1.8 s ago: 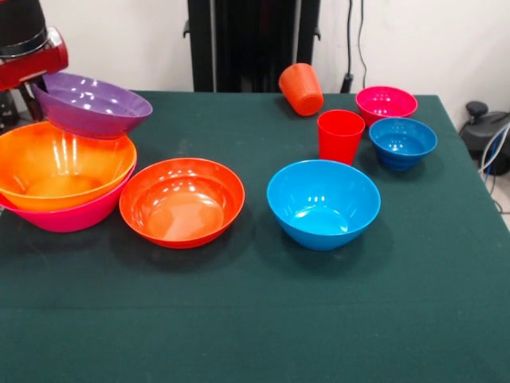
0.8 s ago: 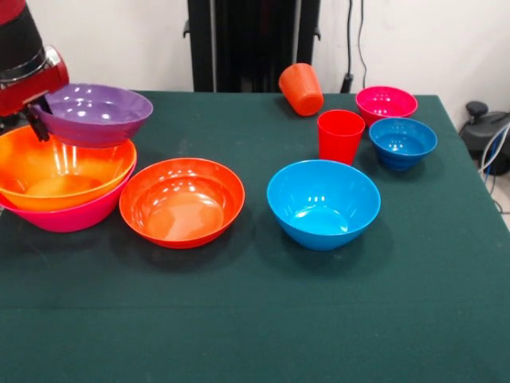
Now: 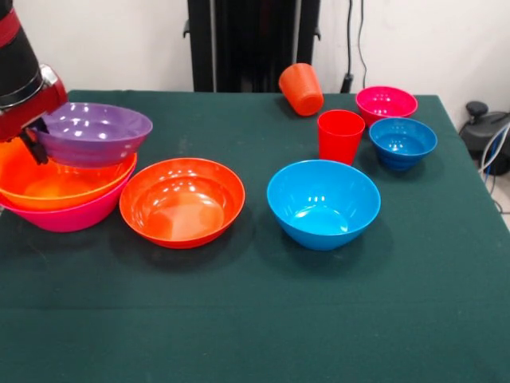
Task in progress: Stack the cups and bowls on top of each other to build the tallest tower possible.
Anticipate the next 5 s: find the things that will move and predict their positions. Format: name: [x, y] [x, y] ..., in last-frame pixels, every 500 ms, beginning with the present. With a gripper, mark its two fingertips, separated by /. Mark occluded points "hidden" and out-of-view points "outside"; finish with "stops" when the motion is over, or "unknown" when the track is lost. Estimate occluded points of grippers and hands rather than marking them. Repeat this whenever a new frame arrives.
purple bowl: [91, 133] [83, 145] [81, 147] [79, 148] [63, 166] [57, 172] [55, 169] [60, 169] stops
gripper: [56, 156]/[56, 156] [43, 165]/[43, 165] [40, 165]/[40, 165] [43, 165]/[39, 167] [50, 161]/[23, 178] [37, 161]/[9, 177] [36, 145]/[8, 161] [27, 121]/outside [12, 100]/outside [20, 88]/outside [34, 83]/[9, 96]

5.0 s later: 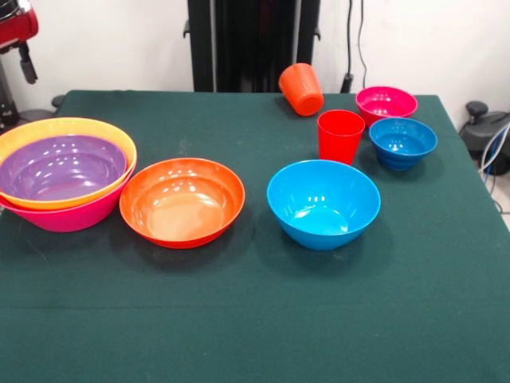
gripper: [35, 83]/[9, 96] [52, 84]/[50, 84] [84, 72]/[84, 72] [103, 77]/[103, 77] [137, 100]/[137, 100] [188, 111]/[188, 111] [231, 96]/[231, 96] [245, 52]/[245, 52] [220, 24]/[220, 24] [218, 26]/[218, 26] [221, 31]/[221, 31]

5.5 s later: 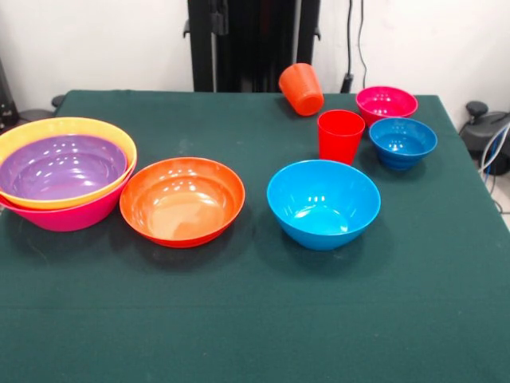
gripper: [222, 35]/[222, 35] [193, 49]/[193, 49] [201, 70]/[201, 70] [260, 80]/[260, 80] [285, 83]/[285, 83] [223, 52]/[223, 52] [167, 4]/[167, 4] outside outside [202, 0]/[202, 0] [234, 28]/[234, 28]

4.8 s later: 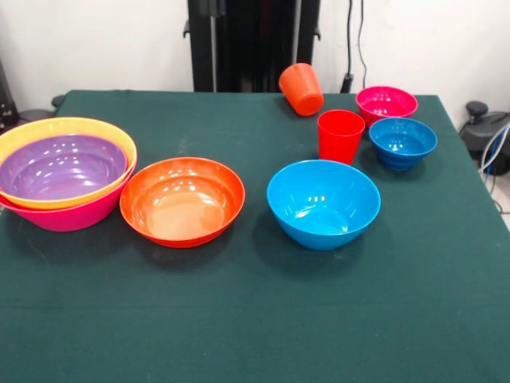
gripper: [211, 12]/[211, 12] [261, 49]/[261, 49] [292, 87]/[292, 87] [277, 95]/[277, 95] [252, 64]/[225, 58] [241, 44]/[212, 35] [266, 58]/[237, 50] [288, 99]/[260, 91] [299, 115]/[273, 108] [311, 112]/[285, 105] [327, 103]/[300, 97]

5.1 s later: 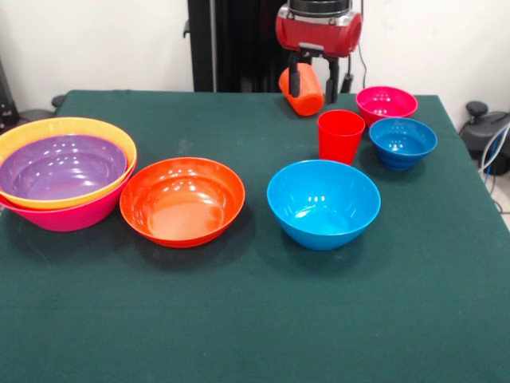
gripper: [329, 103]/[302, 97] [330, 114]/[303, 109] [333, 127]/[308, 122] [336, 126]/[312, 120] [321, 128]/[297, 121] [300, 136]/[278, 127] [295, 144]/[273, 135] [294, 149]/[272, 140] [294, 151]/[272, 142] [298, 139]/[275, 131] [306, 119]/[281, 111]

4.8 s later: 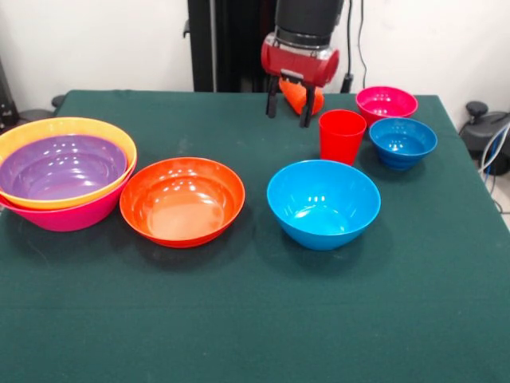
gripper: [305, 120]/[281, 112] [318, 107]/[292, 100] [332, 112]/[306, 106] [337, 118]/[311, 113] [341, 130]/[316, 125] [348, 144]/[323, 138] [335, 157]/[311, 151] [324, 160]/[301, 152] [330, 149]/[306, 142] [342, 130]/[317, 124] [367, 116]/[342, 111]

